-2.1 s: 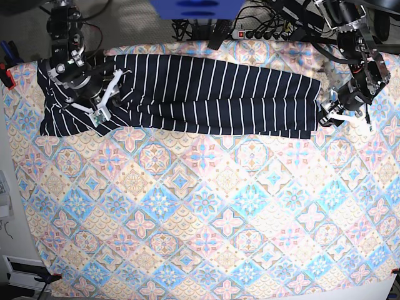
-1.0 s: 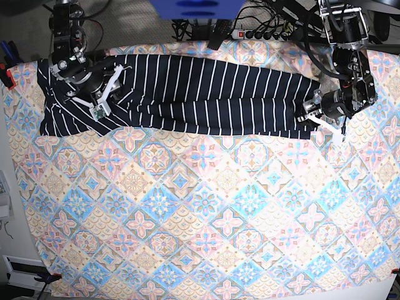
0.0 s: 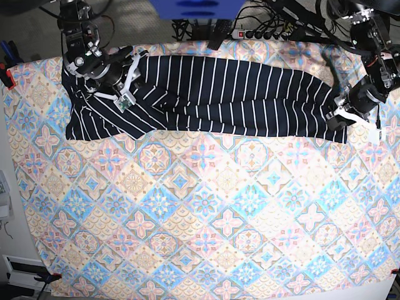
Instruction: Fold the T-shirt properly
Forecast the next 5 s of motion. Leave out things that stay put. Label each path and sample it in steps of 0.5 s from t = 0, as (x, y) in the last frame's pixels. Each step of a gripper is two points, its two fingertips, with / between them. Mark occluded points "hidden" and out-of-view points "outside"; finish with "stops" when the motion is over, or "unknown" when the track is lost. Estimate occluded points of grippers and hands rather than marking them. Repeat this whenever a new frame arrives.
navy T-shirt with white stripes: (201, 98) (187, 98) (173, 97) (165, 96) (164, 95) (164, 95) (164, 95) (164, 95) (164, 95) (164, 95) (170, 98)
robot's left gripper: (332, 123)/(329, 124) (263, 122)/(261, 123) (234, 125)/(232, 126) (200, 113)/(198, 113) (197, 109)/(188, 105) (248, 115)/(235, 109) (230, 95)/(218, 88) (207, 85)/(197, 74) (259, 114)/(246, 107) (267, 95)/(255, 93) (248, 98)/(240, 97)
robot's right gripper: (137, 79)/(127, 86) (135, 81)/(125, 88) (111, 90)/(101, 96) (110, 91)/(99, 97) (109, 93)/(99, 98) (109, 94)/(99, 100) stops

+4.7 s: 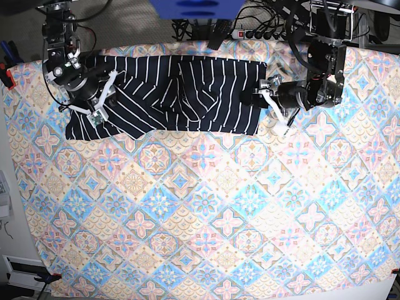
navy T-shirt with white stripes: (164, 95) (174, 99) (200, 103) (216, 104) (216, 104) (216, 104) (217, 103) (214, 113) (225, 120) (241, 119) (241, 120)
robot's left gripper: (256, 96)/(244, 94) (244, 101)/(242, 101) (293, 105)/(291, 105) (299, 102)/(297, 102) (299, 102)/(297, 102) (299, 102)/(297, 102) (299, 102)/(297, 102) (277, 111)/(275, 111) (266, 114)/(264, 115) stops
robot's right gripper: (111, 96)/(100, 102) (110, 96)/(100, 102) (111, 91)/(101, 97) (129, 112)/(106, 122) (132, 109)/(115, 114) (145, 105)/(129, 109) (149, 98)/(148, 99) (136, 127)/(134, 128) (201, 124)/(199, 126) (251, 112)/(249, 115) (258, 110)/(254, 119)

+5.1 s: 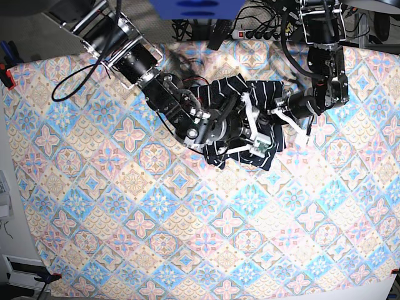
navy T-shirt with white stripes: (241, 120) (241, 119) (242, 118) (247, 117) (246, 117) (245, 118) (237, 118) (228, 121) (222, 136) stops
robot's left gripper: (265, 116)/(263, 116) (297, 124)/(289, 125) (298, 127)/(291, 129) (298, 130)/(291, 132) (278, 112)/(268, 109) (256, 87)/(247, 80) (277, 84)/(268, 78) (270, 126)/(260, 121) (260, 157)/(250, 152) (331, 133)/(320, 133) (334, 121)/(324, 122)
robot's right gripper: (257, 114)/(251, 126) (223, 135)/(216, 145) (227, 95)/(226, 99) (254, 90)/(253, 94) (255, 140)/(253, 144) (234, 153)/(232, 156) (215, 148)/(213, 151) (190, 120)/(188, 123) (175, 139)/(173, 142) (246, 133)/(244, 136) (245, 113)/(243, 115)

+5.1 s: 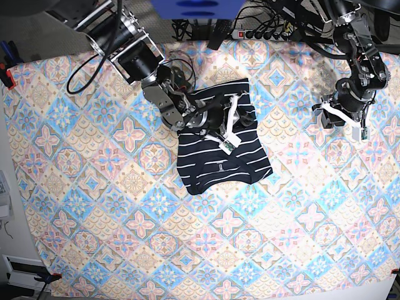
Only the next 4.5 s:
navy T-shirt with white stripes: (221, 138) (160, 157) (121, 168) (117, 168) stops
robot's left gripper: (334, 121)/(324, 122) (332, 122)/(322, 124) (332, 122)/(322, 123) (337, 105)/(326, 105) (345, 53)/(338, 53) (330, 4)/(324, 5) outside outside (270, 6)/(264, 4) (273, 15)/(268, 13)
robot's right gripper: (243, 113)/(240, 115) (181, 141)/(178, 142) (138, 153)/(136, 155) (117, 140)/(114, 142) (84, 69)/(84, 69) (91, 0)/(90, 0) outside outside (153, 2)/(153, 2) (165, 16)/(164, 15)

